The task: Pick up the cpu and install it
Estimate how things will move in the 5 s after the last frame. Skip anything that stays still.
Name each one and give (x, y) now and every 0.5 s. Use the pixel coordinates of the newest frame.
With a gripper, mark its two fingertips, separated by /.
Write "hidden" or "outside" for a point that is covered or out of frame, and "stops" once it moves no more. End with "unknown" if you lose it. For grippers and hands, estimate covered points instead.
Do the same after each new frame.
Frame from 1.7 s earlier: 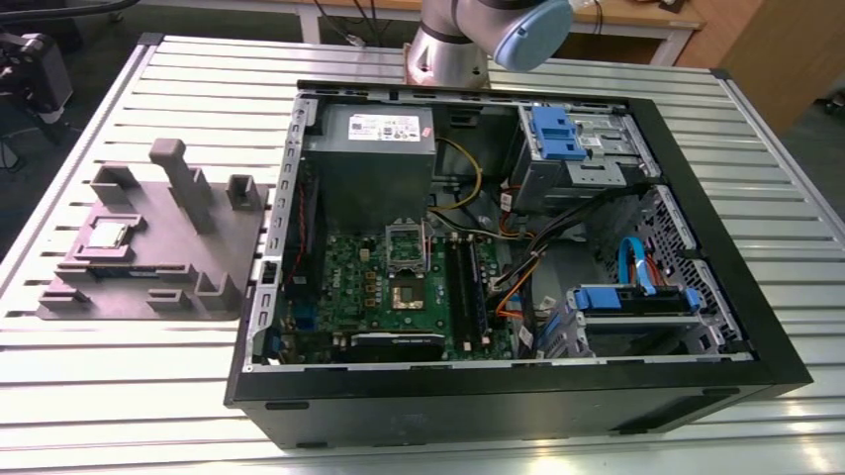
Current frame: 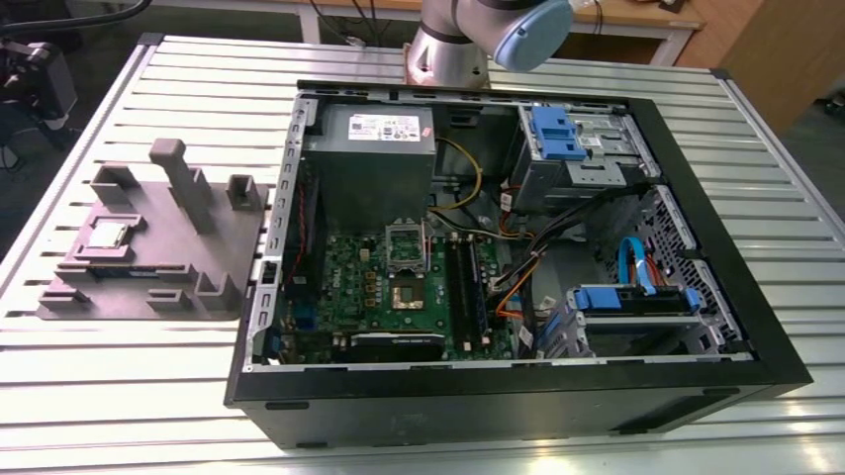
gripper: (72, 158)/(20, 157) (73, 159)/(21, 157) (74, 160)/(22, 158) (74, 160)/(22, 159) (76, 162)/(24, 161) (76, 163)/(24, 161) (79, 166)/(27, 165) stops

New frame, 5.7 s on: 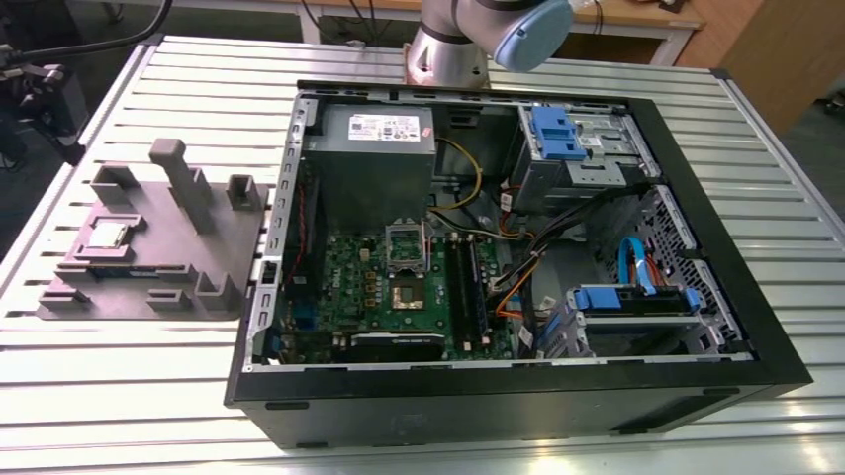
gripper: (84, 172)/(33, 171) (85, 173)/(34, 172) (85, 174)/(35, 173) (86, 175)/(36, 173) (86, 175)/(36, 174) (87, 176)/(37, 175) (88, 177)/(38, 176) (89, 179)/(39, 177) (91, 181)/(42, 180) (94, 187)/(46, 185) (96, 189)/(48, 188)

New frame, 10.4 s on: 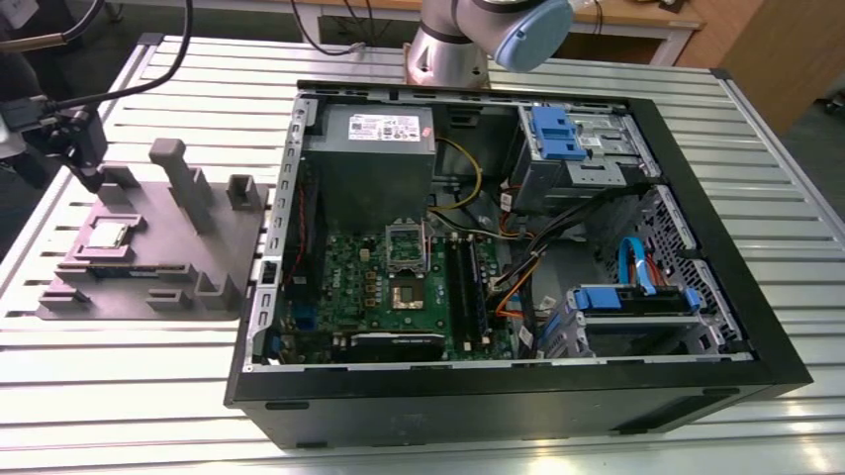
gripper: (104, 199)/(57, 198) (104, 199)/(57, 198) (105, 200)/(58, 199) (105, 201)/(59, 200) (106, 202)/(60, 201) (108, 207)/(62, 206) (112, 212)/(66, 211) (115, 217)/(70, 217) (118, 222)/(74, 221) (121, 227)/(77, 226) (125, 231)/(82, 231)

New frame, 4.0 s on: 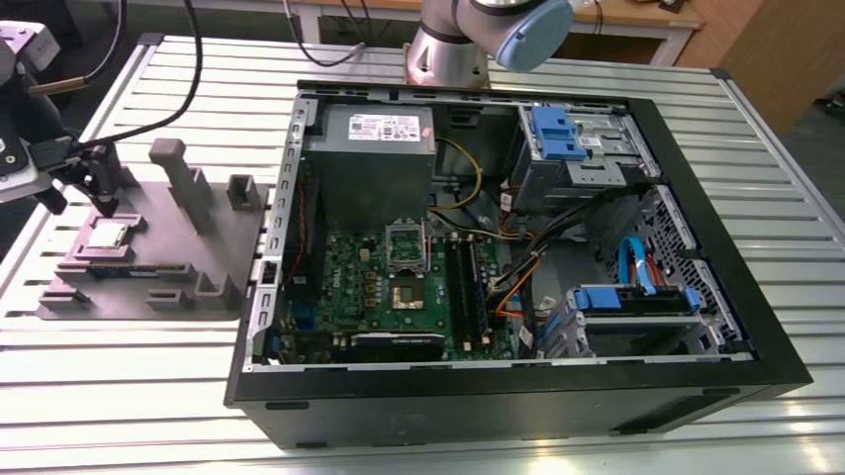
gripper: (118, 222)/(74, 221) (121, 227)/(77, 226) (125, 231)/(82, 231) (128, 235)/(85, 234) (130, 238)/(86, 237) (133, 239)/(85, 238) (135, 241)/(88, 240) (138, 244)/(90, 243) stops

